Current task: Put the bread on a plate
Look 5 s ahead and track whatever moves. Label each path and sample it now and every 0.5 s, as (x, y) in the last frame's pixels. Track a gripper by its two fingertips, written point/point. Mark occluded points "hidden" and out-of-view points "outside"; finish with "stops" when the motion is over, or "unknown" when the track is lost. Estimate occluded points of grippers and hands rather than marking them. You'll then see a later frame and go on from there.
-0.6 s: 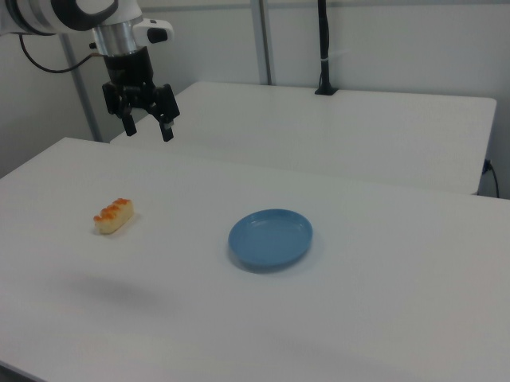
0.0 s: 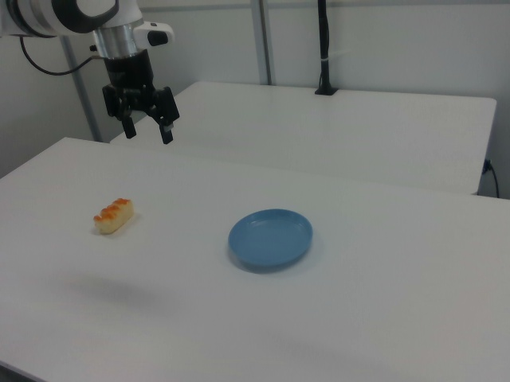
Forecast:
bread loaf: (114, 216) (114, 216) (114, 216) (114, 216) (114, 216) (114, 216) (172, 213) (235, 209) (256, 225) (265, 233) (265, 233)
gripper: (169, 142)/(135, 138) (165, 145)/(131, 141) (149, 158)/(117, 154) (126, 196)/(100, 190) (125, 215)/(100, 209) (124, 223)/(108, 220) (149, 202)/(134, 200) (245, 214)/(227, 214) (277, 240)/(258, 238) (281, 217)/(246, 215) (206, 154)/(173, 150)

